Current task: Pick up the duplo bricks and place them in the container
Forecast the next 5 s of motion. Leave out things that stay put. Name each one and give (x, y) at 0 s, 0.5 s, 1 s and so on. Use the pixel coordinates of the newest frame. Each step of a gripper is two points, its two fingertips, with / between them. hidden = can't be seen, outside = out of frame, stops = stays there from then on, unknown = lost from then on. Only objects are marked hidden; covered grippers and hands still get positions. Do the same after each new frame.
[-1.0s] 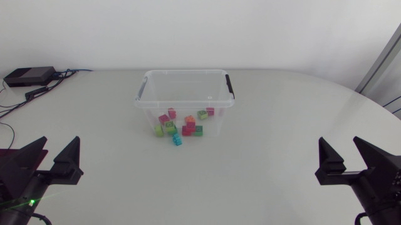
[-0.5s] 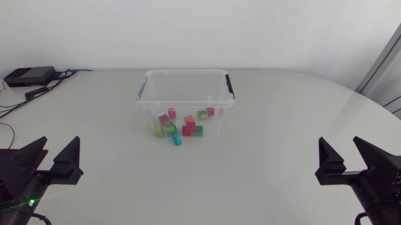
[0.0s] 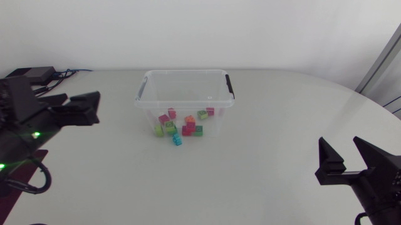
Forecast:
blue duplo brick: (177, 139) (177, 139) hidden (177, 139) (177, 139) (177, 139) (177, 139) hidden hidden hidden (172, 58)
robot's left gripper: (59, 95)/(94, 92) (129, 127)/(157, 132) (166, 137)/(189, 140) (167, 134)/(188, 136) (166, 142)/(187, 144) (170, 142)/(187, 143) (174, 142)/(182, 143) (171, 144)/(177, 144) (165, 145)/(171, 145) (153, 82)/(162, 81) (173, 60)/(181, 61)

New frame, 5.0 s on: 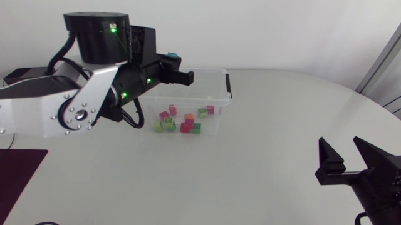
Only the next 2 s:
blue duplo brick: (172, 58) (176, 79) (180, 101) (181, 110) (181, 110)
robot's left gripper: (173, 60)/(181, 61) (167, 82)/(181, 86) (112, 38)/(144, 44) (49, 69)/(89, 75) (41, 111)/(80, 117)

